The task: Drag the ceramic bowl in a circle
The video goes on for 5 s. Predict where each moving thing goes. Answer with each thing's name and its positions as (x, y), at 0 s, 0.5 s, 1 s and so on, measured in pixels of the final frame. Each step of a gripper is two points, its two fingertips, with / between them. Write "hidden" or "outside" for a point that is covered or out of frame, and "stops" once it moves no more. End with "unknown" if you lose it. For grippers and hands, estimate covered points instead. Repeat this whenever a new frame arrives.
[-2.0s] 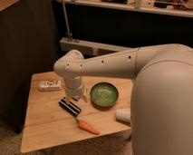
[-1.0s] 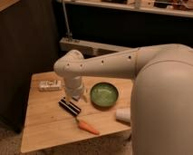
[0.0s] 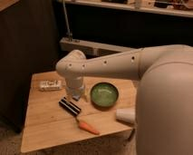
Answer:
robot's right gripper: (67, 102)/(86, 99) (81, 93)/(99, 93) (94, 86)/(111, 87) (93, 86)/(110, 87) (103, 78)/(119, 79) (110, 74)/(125, 75) (115, 78)/(129, 80) (118, 83)/(130, 86) (114, 89)/(124, 90) (109, 90)/(121, 91) (109, 91)/(119, 91)

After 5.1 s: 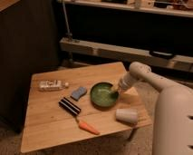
green ceramic bowl: (104, 95) (104, 95) (103, 94) (104, 87) (110, 85) (109, 93) (100, 100) (92, 91) (99, 85) (111, 89) (106, 95)
blue sponge: (79, 93) (79, 93) (79, 93) (79, 93) (79, 93) (79, 93) (78, 93) (76, 92) stops
white paper cup: (127, 116) (127, 116) (127, 116) (127, 116) (127, 116) (127, 116) (127, 117) (127, 118) hidden (127, 120) (128, 127)
robot's right gripper: (109, 91)/(119, 91) (110, 91)/(119, 92) (111, 91)/(116, 91) (111, 80)/(111, 80) (119, 80)/(120, 80) (122, 88)/(123, 88) (110, 95)/(111, 95) (98, 86)/(99, 86) (106, 77)/(107, 76) (122, 82)/(122, 82) (124, 94)/(125, 94)

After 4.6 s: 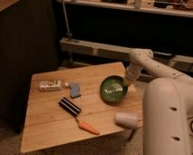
green ceramic bowl: (114, 89) (104, 96) (93, 104) (88, 97) (98, 88) (108, 87) (109, 98) (97, 110) (85, 106) (87, 94) (100, 87)
blue sponge: (75, 90) (75, 90) (75, 90) (75, 87) (75, 86) stops
white paper cup: (127, 120) (128, 129) (130, 138) hidden hidden hidden hidden hidden hidden hidden hidden
robot's right gripper: (124, 85)/(125, 84) (122, 95)/(123, 95) (103, 96)/(104, 96) (94, 90)/(95, 90) (105, 78)/(105, 78) (121, 80)/(122, 80) (120, 91)/(121, 90) (109, 103)/(110, 102) (93, 99)/(93, 99) (96, 85)/(97, 85) (110, 80)/(111, 80)

